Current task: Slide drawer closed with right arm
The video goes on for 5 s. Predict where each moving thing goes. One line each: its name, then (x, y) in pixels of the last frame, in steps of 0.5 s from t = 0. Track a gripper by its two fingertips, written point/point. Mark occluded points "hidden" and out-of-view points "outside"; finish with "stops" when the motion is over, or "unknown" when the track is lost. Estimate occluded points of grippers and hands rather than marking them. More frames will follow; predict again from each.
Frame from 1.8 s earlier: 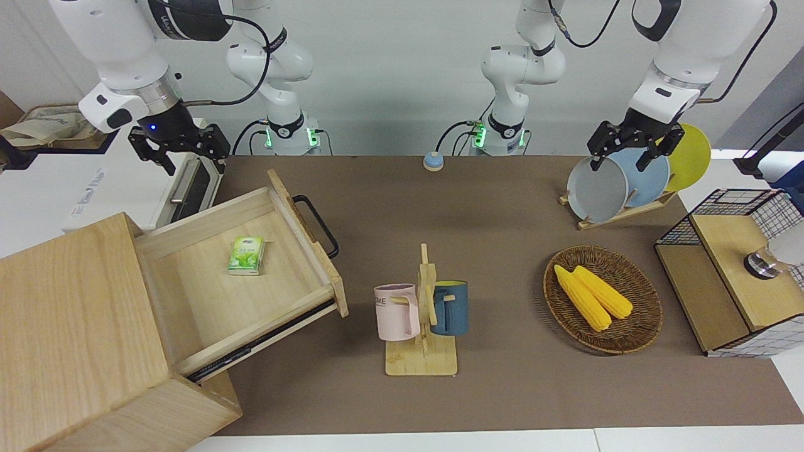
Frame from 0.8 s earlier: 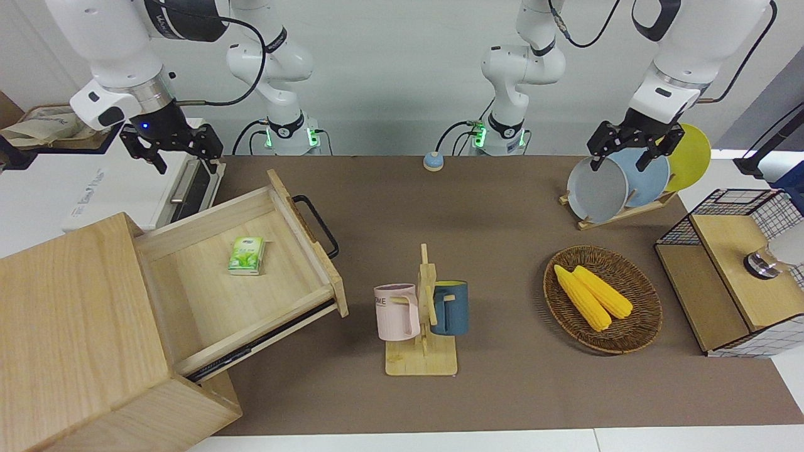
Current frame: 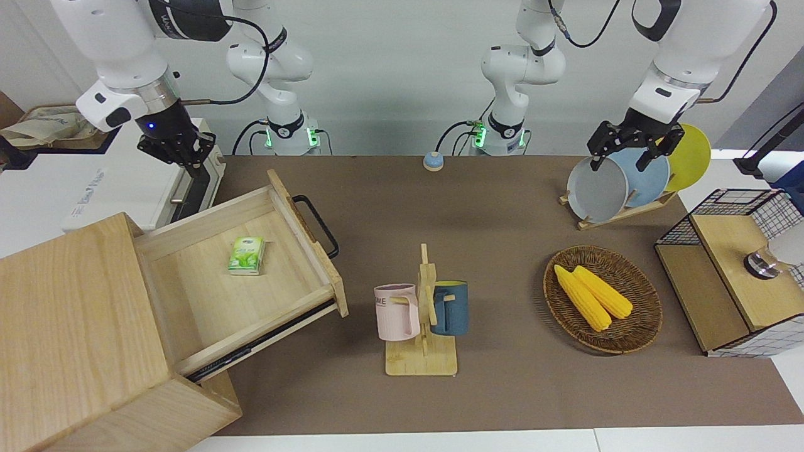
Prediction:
wooden drawer with black handle: (237, 276) (237, 276) (237, 276) (237, 276) (237, 276) (237, 276) (237, 276) (237, 276) (228, 281) (213, 289) (194, 298)
small green packet: (246, 255) (246, 255) (246, 255) (246, 255) (246, 255) (246, 255) (246, 255) (246, 255) (235, 260) (218, 267) (199, 276)
robot's right gripper: (197, 174)/(197, 174) (201, 147)/(201, 147) (261, 134)/(261, 134) (345, 154)/(345, 154) (371, 194)/(371, 194) (364, 221)/(365, 221) (358, 233)/(358, 233) (351, 249)/(351, 250) (339, 254)/(339, 254) (322, 266)/(322, 266) (296, 274)/(297, 275)

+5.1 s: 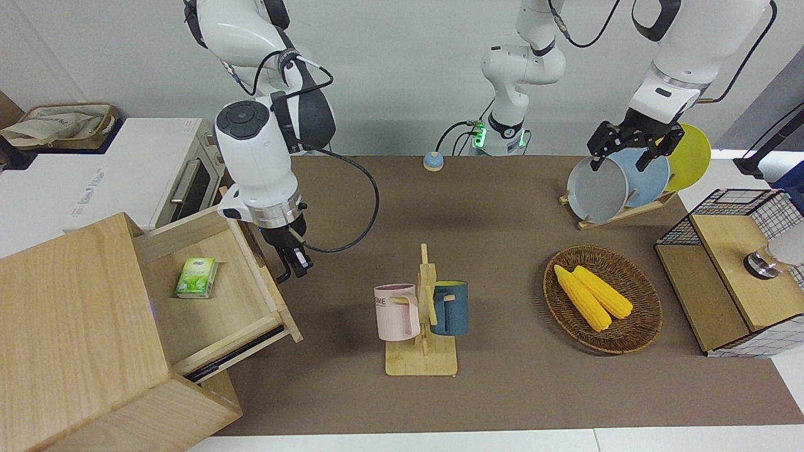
wooden drawer with black handle: (191, 299) (171, 308) (149, 318) (123, 329) (115, 333) (111, 335) (107, 336) (106, 336) (102, 338) stops
small green packet: (196, 277) (175, 288) (152, 298) hidden hidden hidden hidden hidden hidden hidden hidden
robot's right gripper: (293, 275)/(293, 275) (271, 279)/(271, 279) (243, 283)/(243, 283) (218, 284)/(218, 284) (213, 281)/(213, 281) (213, 280)/(213, 280) (211, 279)/(211, 279) (210, 277)/(210, 277) (206, 277)/(207, 277) (199, 273)/(199, 273) (199, 273)/(199, 273)

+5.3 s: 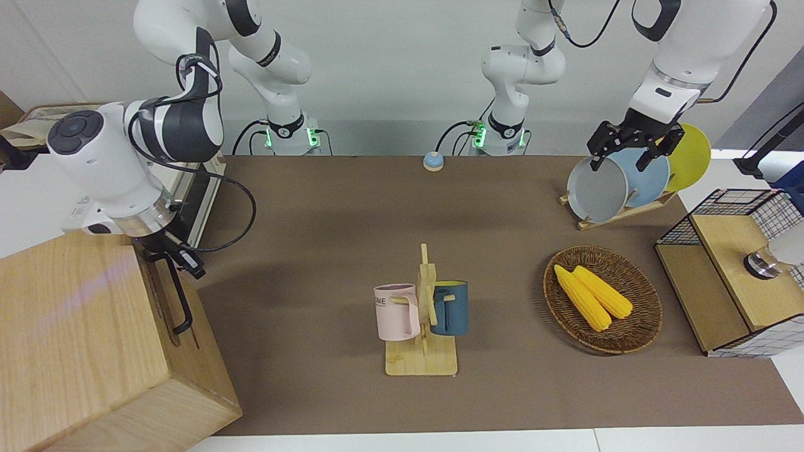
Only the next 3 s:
robot's right gripper: (201, 274)/(201, 274) (243, 265)/(243, 265) (261, 226)/(261, 226) (238, 194)/(238, 194) (218, 182)/(218, 182) (198, 180)/(207, 180) (178, 171)/(220, 172)

